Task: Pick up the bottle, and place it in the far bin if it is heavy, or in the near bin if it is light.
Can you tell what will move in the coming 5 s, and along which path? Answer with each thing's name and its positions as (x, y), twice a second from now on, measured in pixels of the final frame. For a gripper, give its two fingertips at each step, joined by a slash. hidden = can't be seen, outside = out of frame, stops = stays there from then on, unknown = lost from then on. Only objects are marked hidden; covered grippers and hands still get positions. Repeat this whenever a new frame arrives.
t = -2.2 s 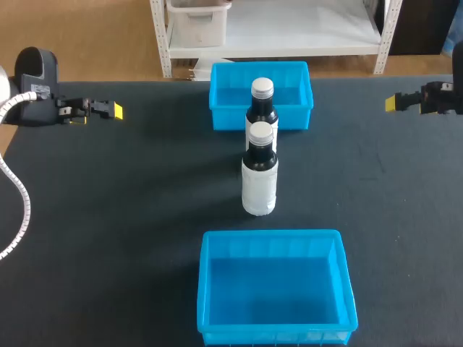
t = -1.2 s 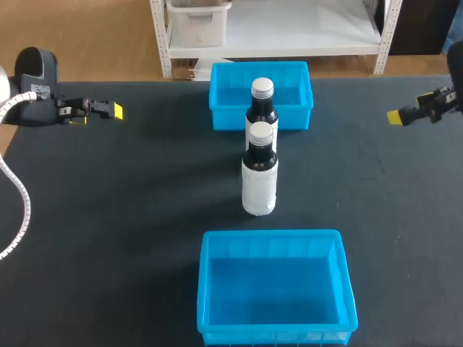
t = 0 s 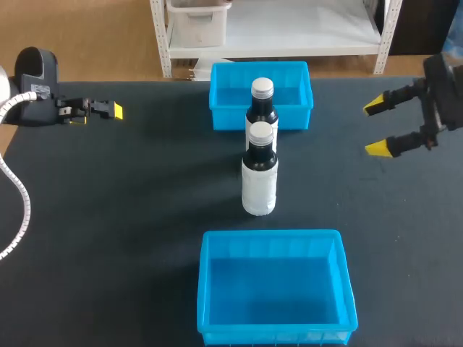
dark bottle with white label and cap: (260, 171) (260, 171) (260, 171) (260, 171) (260, 171) (260, 171) (260, 171) (262, 159) (267, 141) (268, 151) (260, 187)
robot's right gripper: (367, 149)/(365, 113) (327, 161)/(323, 125) (298, 165)/(294, 129) (279, 165)/(277, 131) (259, 167)/(258, 133) (255, 167)/(254, 134) (253, 159)/(252, 141) (254, 151)/(253, 136) (262, 124)/(263, 108) (261, 127)/(260, 108) (250, 185)/(247, 163)

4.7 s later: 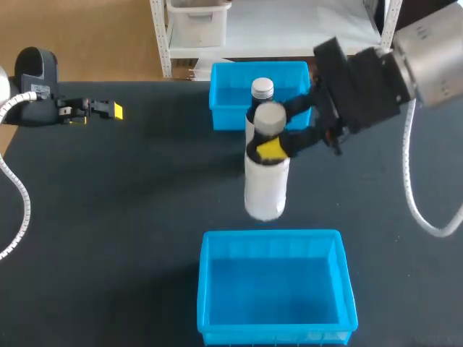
dark bottle with white label and cap: (267, 163) (256, 202) (245, 241) (243, 247) (241, 252) stops
robot's right gripper: (259, 152)/(256, 132) (248, 198)/(244, 176) (238, 231)/(232, 209) (234, 239)/(228, 218) (233, 242)/(227, 222) (234, 245)/(228, 224) (241, 257)/(228, 214) (287, 214)/(284, 174) (328, 154)/(332, 118) (317, 126)/(319, 94) (289, 113)/(289, 85)

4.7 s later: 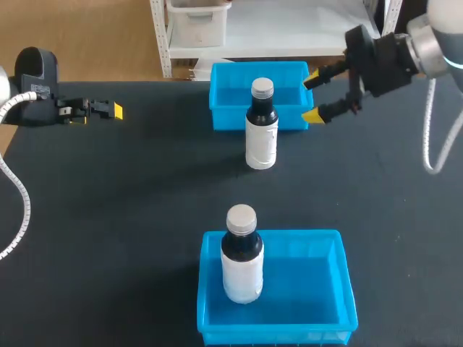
dark bottle with white label and cap: (261, 126) (261, 126) (261, 126) (261, 126) (261, 125) (261, 124) (261, 122) (274, 97) (287, 61) (279, 51) (259, 48)
robot's right gripper: (305, 118)/(306, 87) (280, 116)/(278, 88) (264, 117)/(264, 90) (258, 117)/(257, 91) (255, 113)/(255, 95) (253, 111)/(253, 99) (254, 108)/(254, 95) (266, 83)/(266, 70) (279, 44)/(278, 31) (275, 34)/(275, 21) (251, 33)/(250, 20)

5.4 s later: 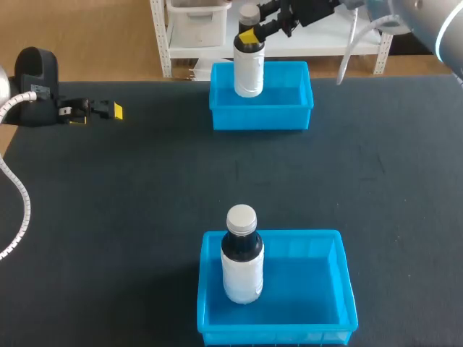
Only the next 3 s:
dark bottle with white label and cap: (249, 53) (239, 60) (236, 66) (236, 72) stops
robot's right gripper: (241, 38)/(242, 26) (230, 46)/(232, 33) (227, 52)/(229, 40) (227, 59)/(229, 47) (227, 61)/(230, 49) (230, 67)/(236, 42) (253, 61)/(259, 38)

